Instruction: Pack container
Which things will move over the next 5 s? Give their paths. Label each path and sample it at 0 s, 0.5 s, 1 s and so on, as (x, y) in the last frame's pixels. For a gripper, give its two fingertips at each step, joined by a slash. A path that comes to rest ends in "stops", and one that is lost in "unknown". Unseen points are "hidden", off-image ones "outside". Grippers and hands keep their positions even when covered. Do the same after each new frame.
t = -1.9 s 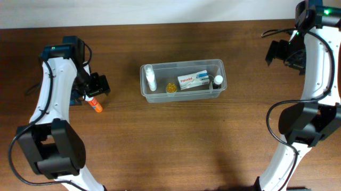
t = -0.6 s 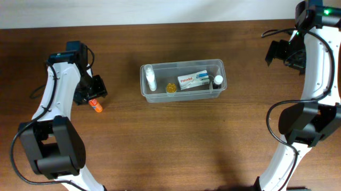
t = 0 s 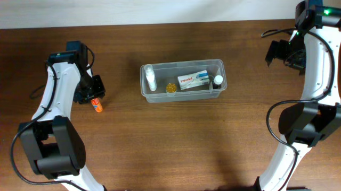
orange tube with white cap: (96, 103) (97, 103) (115, 81) (132, 58) (168, 56) hidden (192, 77) (195, 77) hidden (201, 85) (200, 88)
robot's left gripper: (92, 102)/(102, 98) (94, 101)/(100, 99) (90, 95)/(97, 92) (96, 50)/(103, 48) (162, 54)/(170, 55) (182, 61)/(189, 62) (188, 75)/(195, 77) (192, 74)/(198, 76) (199, 77)/(206, 79) (198, 79)/(205, 81) (197, 85)/(203, 87)

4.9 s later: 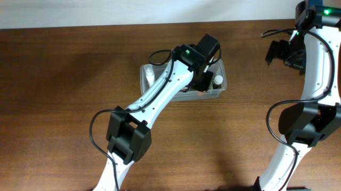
robot's left gripper: (197, 84)/(203, 86) (198, 83)/(205, 86) (200, 80)/(207, 83) (202, 77)/(209, 80) (203, 76)/(210, 78) (203, 74)/(212, 77) (200, 70)/(214, 75) (157, 43)/(183, 46) (69, 37)/(103, 31) (20, 56)/(64, 44) (23, 133)/(68, 121)

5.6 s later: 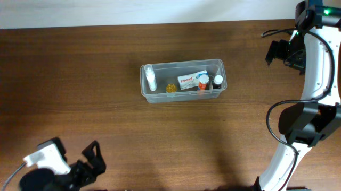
robot's left gripper: (63, 154)/(95, 142) (85, 165)/(108, 148) (80, 146)/(107, 135) (100, 121)/(127, 127) (108, 123)/(134, 133) (115, 121)/(140, 135) (115, 119)/(141, 135) (114, 117)/(141, 132) (109, 119)/(136, 130) stops

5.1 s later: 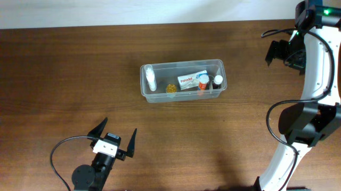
robot's right gripper: (269, 64)/(296, 73) (269, 64)/(296, 73) (269, 64)/(296, 73) (269, 51)/(302, 60) (270, 57)/(305, 65) (249, 104)/(278, 107) (239, 112)/(268, 108) (235, 115)/(264, 108) (235, 115)/(264, 108) (232, 117)/(259, 110) (230, 120)/(256, 114)

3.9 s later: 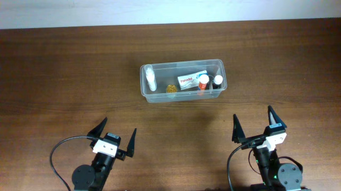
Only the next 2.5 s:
robot's right gripper: (235, 115)/(264, 108) (232, 117)/(259, 110) (230, 120)/(256, 114) stops

